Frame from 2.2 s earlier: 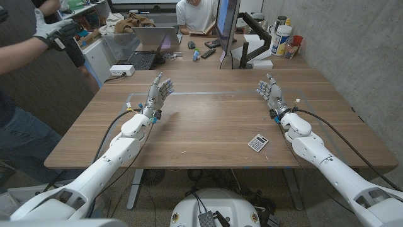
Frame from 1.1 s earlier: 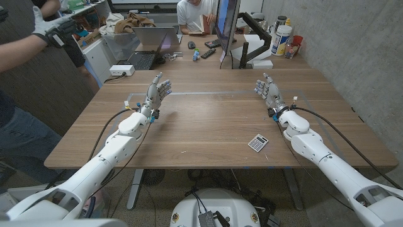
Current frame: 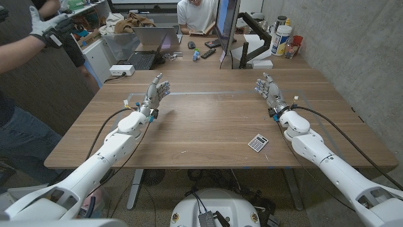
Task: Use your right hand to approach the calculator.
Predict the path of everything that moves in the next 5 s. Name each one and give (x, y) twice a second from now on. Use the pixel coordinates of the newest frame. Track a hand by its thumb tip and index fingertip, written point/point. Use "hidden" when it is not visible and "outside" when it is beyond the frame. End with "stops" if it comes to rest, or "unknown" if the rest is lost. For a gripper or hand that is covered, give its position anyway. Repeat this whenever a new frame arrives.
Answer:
gloved human hand: (31, 6)/(66, 15) (29, 7)/(64, 14) (24, 6)/(60, 12) (22, 6)/(55, 11) (17, 5)/(51, 9) (11, 4)/(45, 7) (4, 3)/(39, 5) (1, 3)/(35, 4) (1, 5)/(33, 4) (0, 9)/(30, 4) (0, 12)/(26, 4)

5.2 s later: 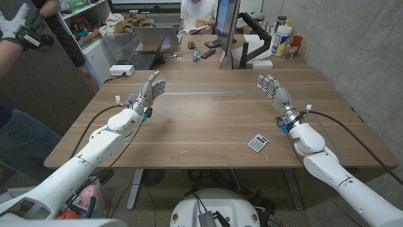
right robot hand: (269, 75)/(259, 76) (269, 76)/(259, 77) (269, 77)/(261, 76) (269, 77)/(261, 76) (268, 78)/(261, 77) (267, 79)/(260, 77) (267, 80)/(260, 77) (267, 81)/(261, 78) (267, 82)/(262, 80) (267, 84)/(262, 81) (266, 86)/(263, 82)
gloved human hand: (0, 14)/(25, 4) (0, 16)/(23, 3) (0, 20)/(20, 2) (0, 21)/(17, 2) (0, 22)/(14, 3) (0, 22)/(11, 2) (0, 22)/(8, 2) (0, 24)/(6, 3) (0, 26)/(3, 5) (0, 27)/(2, 6) (0, 28)/(1, 7)

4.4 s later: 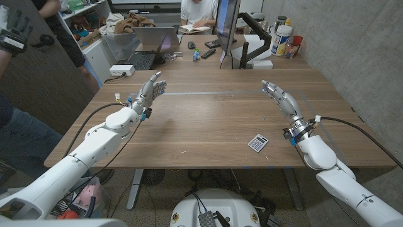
right robot hand: (267, 84)/(262, 81) (266, 86)/(263, 82) (267, 88)/(263, 84) (267, 89)/(263, 86) (266, 92)/(262, 87) (264, 96)/(261, 89) (261, 99)/(258, 90) (258, 102)/(256, 92) (256, 105)/(254, 95) (254, 108)/(252, 97) (251, 112)/(250, 100)
gloved human hand: (0, 26)/(3, 6) (0, 28)/(1, 7) (0, 29)/(1, 9) (0, 31)/(1, 11) (0, 32)/(1, 13) (0, 34)/(1, 15) (0, 35)/(1, 17) (0, 37)/(1, 19) (0, 39)/(1, 21) (0, 40)/(1, 23) (0, 42)/(1, 26)

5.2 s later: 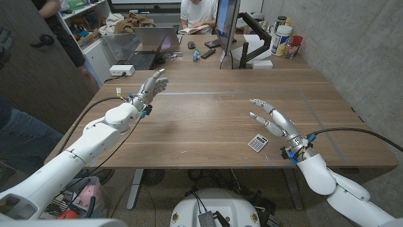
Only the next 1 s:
right robot hand: (250, 113)/(249, 101) (246, 118)/(247, 105) (242, 121)/(244, 107)

